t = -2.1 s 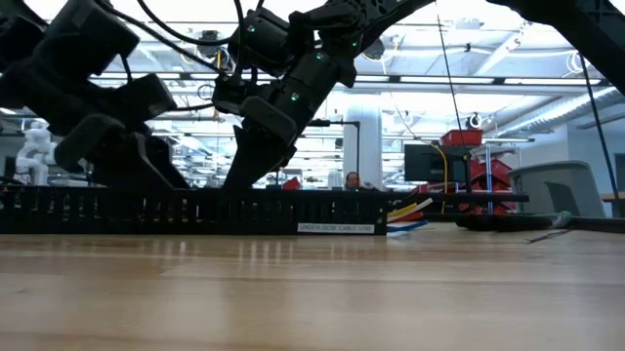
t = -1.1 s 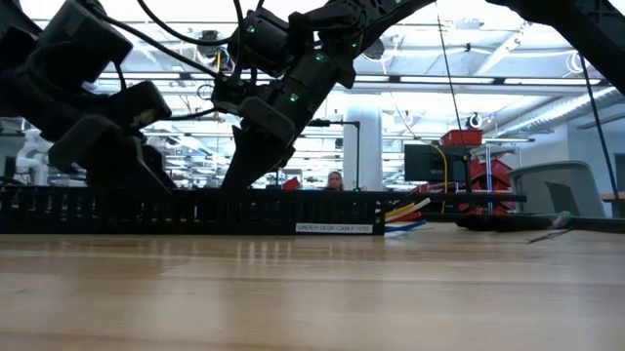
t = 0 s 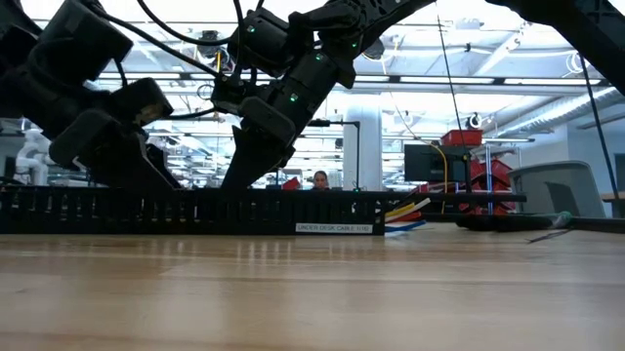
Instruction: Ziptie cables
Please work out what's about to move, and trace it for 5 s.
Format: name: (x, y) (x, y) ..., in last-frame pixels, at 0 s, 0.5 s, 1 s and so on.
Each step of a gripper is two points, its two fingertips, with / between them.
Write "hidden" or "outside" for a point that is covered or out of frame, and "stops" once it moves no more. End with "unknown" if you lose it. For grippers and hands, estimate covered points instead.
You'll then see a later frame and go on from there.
black slotted cable tray: (189, 212) (189, 212) (189, 212) (188, 212) (188, 212) (189, 212) (189, 212) (189, 212) (190, 212) (193, 212) (223, 212)
bundle of coloured cables: (228, 215) (228, 215) (228, 215) (227, 215) (227, 215) (228, 215) (228, 215) (228, 215) (229, 215) (232, 215) (261, 215)
robot's left gripper: (191, 202)/(182, 201) (195, 206)/(188, 207) (195, 206)/(189, 206) (195, 205)/(190, 206) (197, 203)/(190, 207) (196, 205)/(189, 206) (192, 208)/(192, 207) (198, 202)/(193, 204) (196, 211)/(188, 213) (200, 193)/(181, 187) (166, 160)/(126, 137)
robot's right gripper: (227, 206)/(233, 207) (227, 206)/(233, 207) (227, 206)/(233, 207) (213, 199)/(221, 201) (207, 195)/(214, 197) (206, 194)/(213, 196) (207, 194)/(214, 195) (208, 193)/(215, 196) (208, 193)/(214, 195) (211, 195)/(217, 197) (237, 207)/(246, 210)

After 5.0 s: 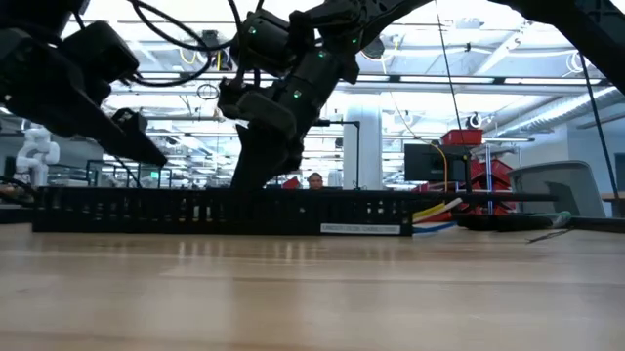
black slotted cable tray: (223, 212) (254, 212) (257, 213) (251, 212) stops
bundle of coloured cables: (261, 215) (293, 216) (297, 216) (291, 216) (287, 215) stops
robot's left gripper: (166, 160)/(126, 137) (170, 161)/(142, 150) (202, 173)/(189, 169) (212, 199)/(197, 199) (224, 191)/(219, 188) (226, 203)/(218, 206) (227, 202)/(215, 208) (234, 202)/(226, 201) (232, 205)/(221, 204) (231, 206)/(222, 205) (225, 211)/(216, 212)
robot's right gripper: (237, 207)/(246, 210) (272, 226)/(277, 227) (274, 226)/(277, 228) (265, 220)/(270, 223) (261, 218)/(266, 221) (260, 218)/(266, 221) (260, 218)/(265, 220) (259, 217)/(265, 220) stops

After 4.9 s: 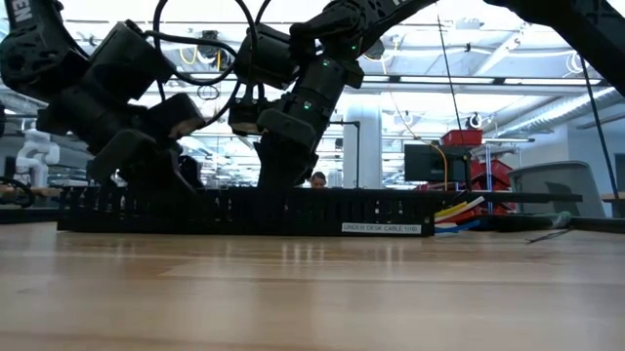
robot's left gripper: (222, 216)/(211, 217) (228, 208)/(219, 209) stops
robot's right gripper: (256, 215)/(262, 218) (256, 215)/(262, 218) (255, 214)/(261, 217) (243, 209)/(250, 212) (230, 202)/(238, 206) (225, 199)/(233, 202) (224, 207)/(232, 210) (227, 216)/(234, 215) (230, 219)/(239, 217) (249, 230)/(258, 231) (250, 202)/(257, 206)

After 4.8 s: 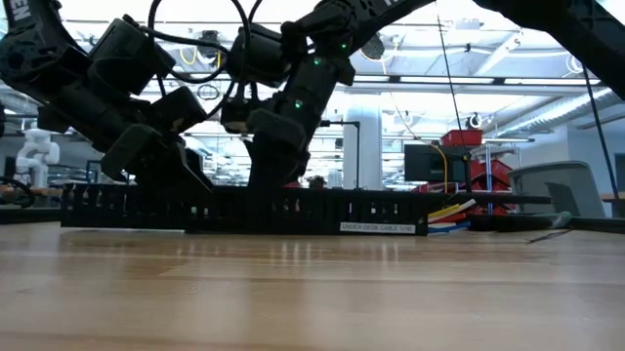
bundle of coloured cables: (279, 214) (279, 214) (277, 215) (276, 215) (272, 215) (271, 215) stops
robot's left gripper: (228, 205)/(221, 206) (227, 206)/(220, 207) (227, 206)/(220, 207) (227, 206)/(220, 207) (222, 211)/(214, 214) (220, 207)/(211, 211) (224, 202)/(216, 207) (225, 201)/(216, 207) (223, 205)/(214, 213) (202, 217)/(188, 238) (174, 208)/(155, 227)
robot's right gripper: (247, 215)/(256, 218) (251, 191)/(258, 196) (255, 193)/(262, 196) (256, 193)/(262, 195) (255, 193)/(261, 195) (255, 193)/(262, 195) (252, 200)/(257, 202) (252, 203)/(257, 205) (252, 203)/(257, 205) (250, 203)/(256, 204) (262, 207)/(266, 208)

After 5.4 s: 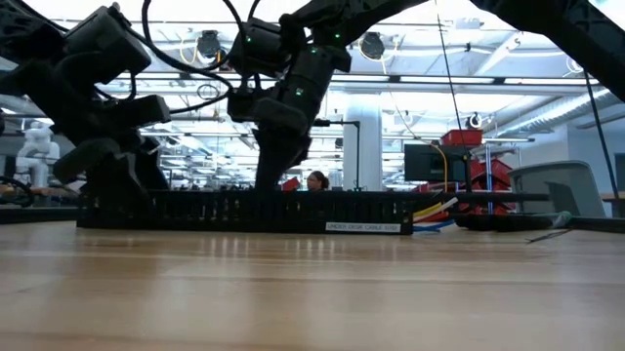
black slotted cable tray: (245, 212) (229, 212) (220, 212) stops
bundle of coloured cables: (270, 215) (256, 215) (249, 215) stops
robot's left gripper: (173, 199)/(159, 213) (176, 200)/(158, 208) (171, 206)/(159, 203) (190, 196)/(189, 194) (200, 187)/(188, 189) (196, 192)/(182, 193) (204, 203)/(194, 207) (201, 205)/(191, 211) (198, 208)/(188, 214) (200, 206)/(192, 212) (200, 206)/(193, 211)
robot's right gripper: (262, 207)/(267, 208) (235, 198)/(241, 201) (236, 198)/(243, 201) (236, 198)/(244, 201) (238, 198)/(244, 201) (240, 198)/(246, 201) (240, 198)/(246, 201) (240, 198)/(246, 201) (240, 198)/(246, 201) (239, 198)/(246, 201) (225, 192)/(233, 196)

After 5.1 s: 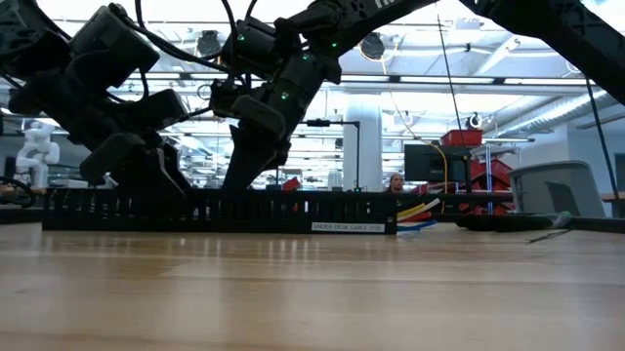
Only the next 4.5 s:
robot's left gripper: (200, 205)/(193, 211) (201, 205)/(194, 210) (200, 212)/(189, 218) (196, 221)/(183, 232) (197, 175)/(175, 175) (163, 183)/(144, 190) (179, 169)/(165, 169) (168, 185)/(140, 177) (170, 183)/(150, 186) (180, 190)/(158, 195)

